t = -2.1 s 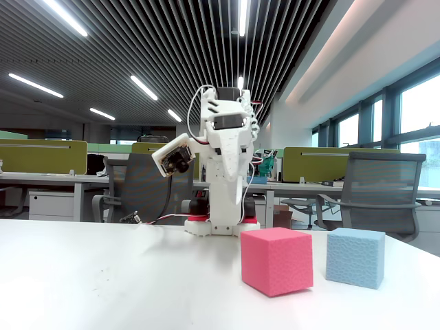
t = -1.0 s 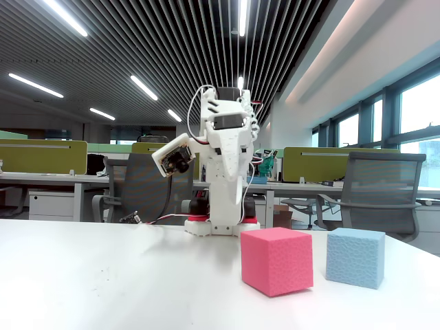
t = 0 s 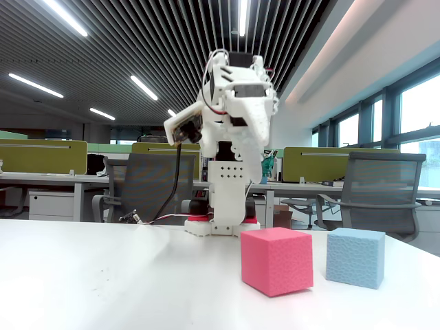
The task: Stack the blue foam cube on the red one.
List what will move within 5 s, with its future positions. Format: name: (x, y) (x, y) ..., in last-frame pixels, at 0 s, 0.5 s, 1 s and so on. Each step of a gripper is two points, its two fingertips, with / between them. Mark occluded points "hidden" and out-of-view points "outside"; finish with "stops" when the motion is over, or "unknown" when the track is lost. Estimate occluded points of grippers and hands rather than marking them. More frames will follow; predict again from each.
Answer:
blue foam cube: (355, 258) (355, 258) (355, 258) (355, 258) (355, 258) (365, 245) (363, 199) (325, 152) (291, 162) (270, 202) (269, 211)
white robot gripper: (265, 144)/(256, 182) (328, 181)/(284, 202) (381, 216)/(308, 223) (394, 246)/(321, 243) (393, 263)/(329, 257) (400, 250)/(340, 247) (394, 199)/(335, 204) (346, 145)/(302, 160) (303, 159)/(276, 169) (277, 208)/(261, 208) (282, 209)/(261, 212)

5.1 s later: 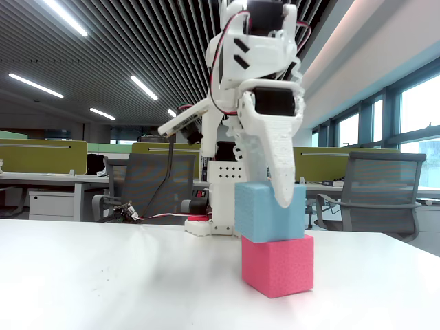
white robot gripper: (285, 206)/(261, 212) (294, 166)/(264, 188) (295, 99)/(267, 146) (248, 135)/(240, 168) (226, 175)/(226, 198) (225, 182)/(224, 204) (225, 181)/(224, 204) (225, 180)/(224, 204) stops

